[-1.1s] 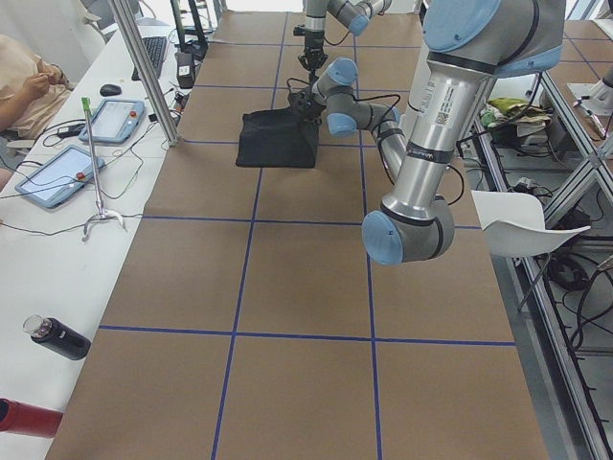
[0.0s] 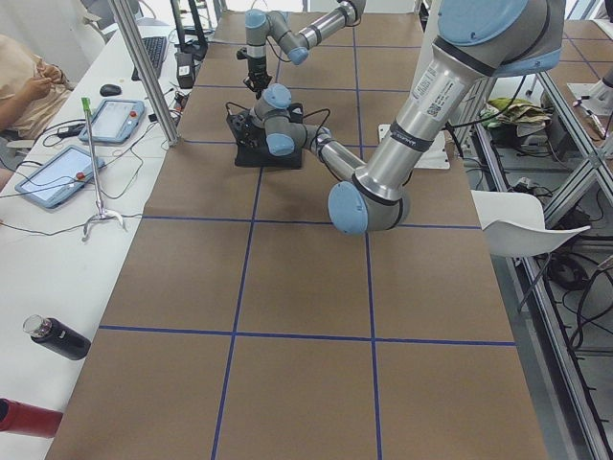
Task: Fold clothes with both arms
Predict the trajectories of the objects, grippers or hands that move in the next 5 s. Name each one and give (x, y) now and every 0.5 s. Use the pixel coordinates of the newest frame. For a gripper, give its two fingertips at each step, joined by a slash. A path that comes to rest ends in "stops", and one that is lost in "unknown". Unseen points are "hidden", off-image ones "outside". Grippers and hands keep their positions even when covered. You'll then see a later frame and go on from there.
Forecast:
robot's left gripper: (238, 142)/(238, 141) (219, 148)/(218, 146) (211, 153)/(204, 137) (222, 149)/(214, 126) (235, 155)/(237, 131) (221, 186)/(236, 166) (210, 240)/(232, 217) (222, 278)/(242, 251) (232, 287)/(251, 259) (234, 285)/(253, 258) (242, 290)/(260, 262)
robot's right gripper: (259, 98)/(260, 98) (242, 102)/(246, 101) (225, 95)/(241, 91) (232, 88)/(249, 84) (246, 65)/(258, 61) (262, 32)/(268, 27) (279, 11)/(280, 4) (290, 2)/outside (292, 1)/outside (295, 1)/outside (300, 4)/outside

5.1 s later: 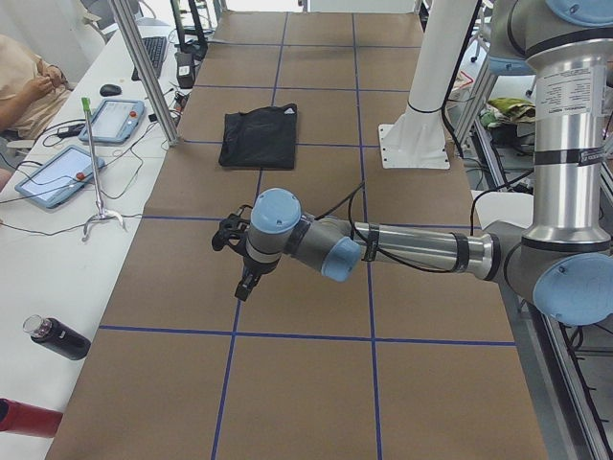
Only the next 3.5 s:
robot's left gripper: (244, 293)/(262, 264) (248, 304)/(262, 273) (251, 307)/(260, 274) (249, 300)/(256, 268) (246, 280)/(256, 248) (247, 271)/(258, 240) (248, 270)/(259, 240) (248, 276)/(259, 245)

